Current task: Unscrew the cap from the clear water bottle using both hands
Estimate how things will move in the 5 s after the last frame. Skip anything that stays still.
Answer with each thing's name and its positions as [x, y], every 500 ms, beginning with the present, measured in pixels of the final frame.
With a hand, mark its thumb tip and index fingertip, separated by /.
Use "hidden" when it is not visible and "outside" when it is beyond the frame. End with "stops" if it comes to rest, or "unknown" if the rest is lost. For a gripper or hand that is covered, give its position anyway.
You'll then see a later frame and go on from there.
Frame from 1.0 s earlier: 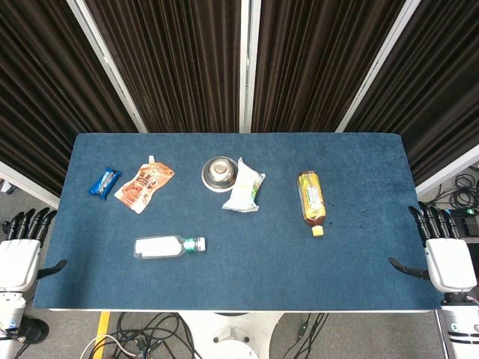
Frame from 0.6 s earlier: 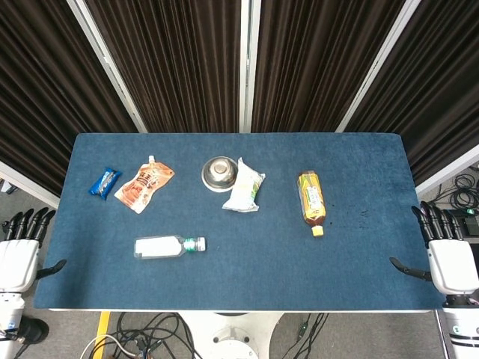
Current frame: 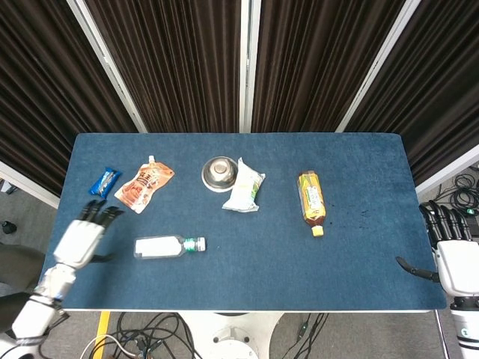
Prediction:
clear water bottle: [167, 247] [167, 247] [167, 247] [175, 245] [202, 238] [227, 237] [230, 236] [230, 235] [232, 236] stops
white bottle cap: [201, 244] [201, 244] [201, 243] [208, 239] [236, 230] [261, 233] [265, 231] [264, 230] [267, 233] stops
left robot hand: [114, 256]/[123, 212] [148, 260]/[159, 222] [156, 262]/[163, 231] [166, 258]/[170, 230] [193, 253]/[196, 224] [218, 253]/[222, 223] [221, 251]/[225, 222] [222, 251]/[225, 222] [224, 252]/[228, 222] stops
right robot hand: [397, 258]/[420, 206] [399, 259]/[421, 208] [397, 260]/[419, 209] [387, 256]/[405, 206] [344, 247]/[344, 202] [295, 250]/[286, 215] [286, 253]/[277, 219] [283, 255]/[275, 221] [279, 255]/[270, 222] [277, 260]/[267, 225] [275, 263]/[264, 229]

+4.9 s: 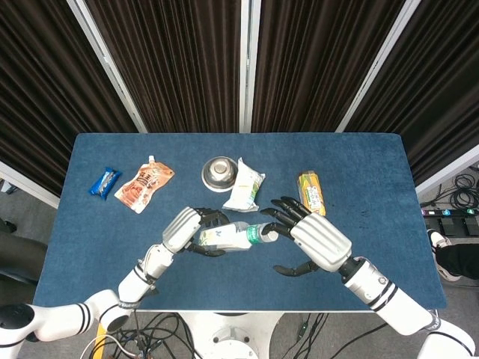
clear water bottle: [234, 236] [235, 239] [236, 239] [236, 238] [237, 238] [237, 239] [237, 239] [237, 239] [225, 236] [194, 233] [189, 232]
white bottle cap: [269, 233] [270, 235] [271, 236] [273, 235] [273, 234] [273, 235] [273, 234] [273, 234] [285, 226] [302, 230] [293, 238]
left robot hand: [225, 252]/[229, 223] [225, 254]/[230, 224] [226, 254]/[231, 224] [226, 254]/[231, 224] [226, 254]/[231, 224] [227, 255]/[232, 225] [228, 254]/[232, 225] [227, 255]/[231, 225] [217, 251]/[221, 223] [180, 247]/[188, 221] [174, 247]/[186, 217]
right robot hand: [274, 267]/[263, 233] [278, 255]/[269, 221] [280, 259]/[270, 225] [277, 261]/[268, 227] [277, 258]/[267, 224] [279, 249]/[267, 219] [278, 244]/[268, 220] [277, 244]/[269, 222] [288, 237]/[281, 216] [305, 239]/[300, 220] [296, 246]/[289, 228]

